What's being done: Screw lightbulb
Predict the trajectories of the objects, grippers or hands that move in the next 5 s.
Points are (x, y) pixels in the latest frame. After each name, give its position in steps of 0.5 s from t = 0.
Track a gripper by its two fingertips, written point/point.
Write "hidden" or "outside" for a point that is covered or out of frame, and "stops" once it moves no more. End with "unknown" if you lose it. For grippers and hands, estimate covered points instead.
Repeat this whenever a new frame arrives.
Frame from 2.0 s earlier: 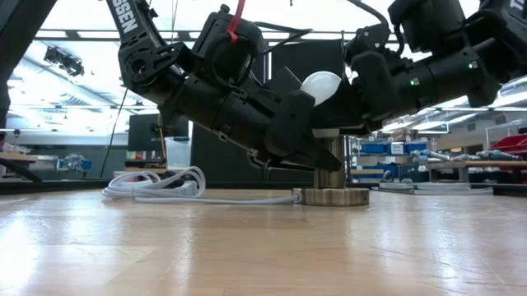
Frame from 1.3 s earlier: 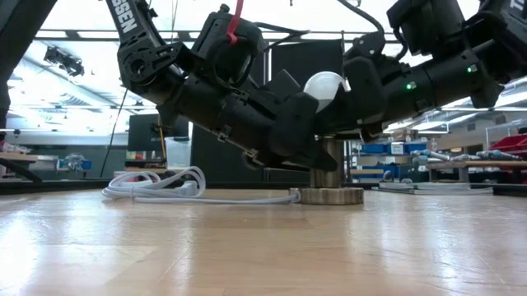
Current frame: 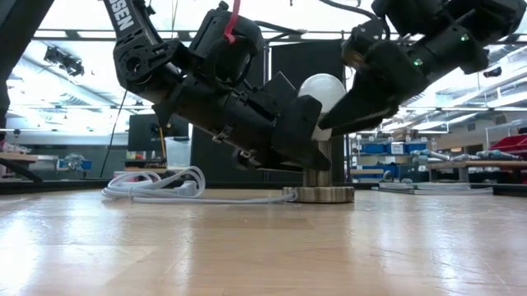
white lightbulb: (321, 104) (340, 109) (332, 105) stops
robot's right gripper: (320, 125)/(318, 135) (323, 121)/(318, 129) (308, 119)/(304, 127) (303, 104)/(300, 113) (304, 77)/(301, 90) (336, 59)/(331, 73) (373, 117)/(370, 133) (339, 118)/(335, 130) (327, 118)/(325, 127) (328, 124)/(326, 131) (341, 129)/(334, 137)

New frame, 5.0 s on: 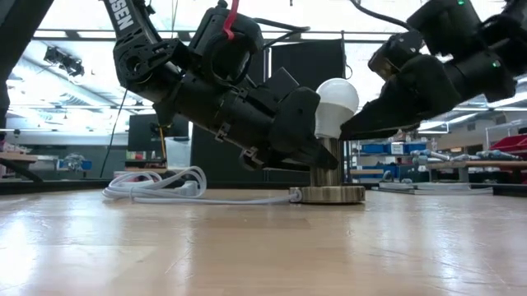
white lightbulb: (334, 107) (335, 106) (331, 105) (320, 106) (321, 110) (326, 111) (328, 110) (333, 108) stops
robot's right gripper: (341, 129)/(334, 137) (332, 125)/(319, 134) (345, 126)/(333, 131) (330, 124)/(322, 129) (339, 137)/(331, 142) (339, 128)/(327, 141) (326, 115)/(313, 131) (333, 104)/(306, 123) (337, 110)/(308, 122) (328, 106)/(307, 117) (325, 120)/(305, 128)

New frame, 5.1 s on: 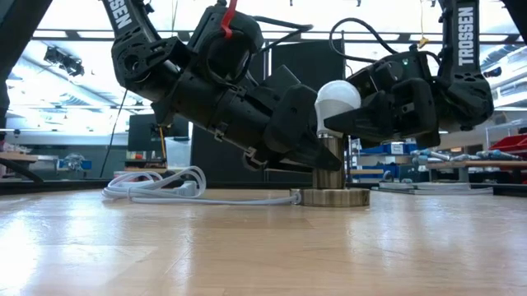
white lightbulb: (336, 107) (333, 107) (337, 105) (333, 105) (329, 105) (327, 106) (325, 107) (323, 108) stops
robot's right gripper: (325, 122)/(306, 130) (323, 119)/(305, 130) (326, 124)/(309, 132) (315, 133)/(306, 137) (313, 132)/(306, 136) (321, 129)/(305, 138) (304, 122)/(290, 131) stops

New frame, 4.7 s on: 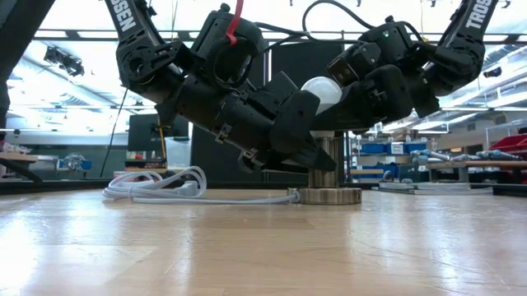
white lightbulb: (321, 106) (320, 104) (319, 103) (320, 105) (327, 109) (334, 109) (334, 110) (334, 110) (343, 107) (363, 108) (382, 109)
brass lamp base with socket: (324, 177) (324, 177) (324, 177) (324, 177) (324, 177) (324, 177) (324, 177) (326, 176) (334, 175) (355, 176) (377, 177)
coiled white power cord: (171, 188) (171, 188) (171, 188) (171, 188) (171, 188) (171, 188) (171, 188) (172, 188) (176, 188) (189, 189) (203, 189)
robot's left gripper: (317, 172)/(333, 168) (317, 172)/(333, 168) (317, 172)/(333, 168) (317, 173)/(333, 168) (317, 173)/(333, 169) (317, 173)/(333, 169) (317, 173)/(333, 169) (319, 170)/(335, 166) (325, 164)/(340, 158) (340, 166)/(356, 162) (367, 173)/(386, 169)
robot's right gripper: (306, 124)/(294, 131) (307, 128)/(295, 134) (306, 129)/(297, 133) (307, 131)/(297, 137) (319, 111)/(304, 123) (323, 110)/(307, 120) (331, 117)/(315, 125) (334, 122)/(313, 131) (346, 115)/(324, 124) (356, 123)/(332, 131) (371, 120)/(347, 130)

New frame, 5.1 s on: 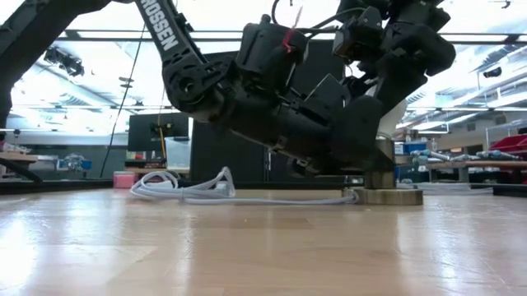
white lightbulb: (385, 109) (390, 110) (383, 113) (395, 113) (407, 113) (457, 141) (521, 185) (520, 187) (520, 187) (522, 186) (524, 181)
brass lamp base with socket: (381, 178) (380, 178) (375, 178) (384, 178) (393, 178) (399, 178) (400, 178) (402, 178) (404, 178) stops
coiled white power cord: (207, 189) (208, 189) (208, 189) (216, 189) (223, 190) (229, 190) stops
robot's left gripper: (370, 175)/(390, 171) (369, 175)/(388, 171) (365, 175)/(383, 172) (364, 174)/(382, 172) (373, 170)/(392, 168) (390, 173)/(411, 171) (389, 177)/(410, 175) (390, 185)/(413, 185) (391, 184)/(414, 183) (393, 189)/(416, 189) (394, 185)/(415, 186)
robot's right gripper: (371, 119)/(347, 130) (365, 92)/(343, 104) (396, 80)/(374, 92) (409, 76)/(382, 85) (435, 117)/(406, 121) (445, 118)/(416, 125) (480, 117)/(454, 127) outside/(518, 166) outside outside outside

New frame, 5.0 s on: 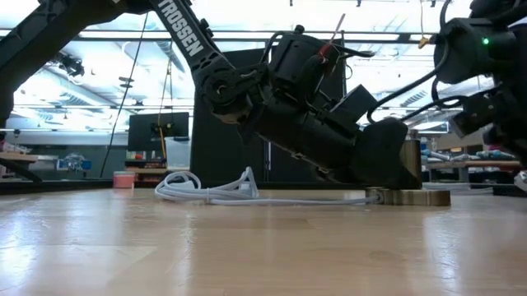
white lightbulb: (524, 181) (513, 152) (502, 133) (486, 111) (445, 75) (420, 42) (413, 25) (406, 32) (410, 59) (419, 64) (415, 50)
robot's left gripper: (394, 185)/(415, 186) (386, 179)/(407, 182) (385, 157)/(412, 157) (361, 142)/(384, 142) (347, 103)/(369, 111) (335, 103)/(353, 123) (330, 88)/(345, 116) (342, 60)/(358, 90) (351, 52)/(367, 83) (337, 62)/(360, 80) (327, 79)/(355, 79)
robot's right gripper: outside (501, 156)/(491, 159) (483, 146)/(475, 150) (438, 106)/(433, 119) (423, 88)/(429, 107) (379, 41)/(387, 64) (376, 31)/(393, 46) (374, 55)/(398, 64) (370, 87)/(392, 97) (383, 76)/(396, 95) (382, 33)/(376, 55)

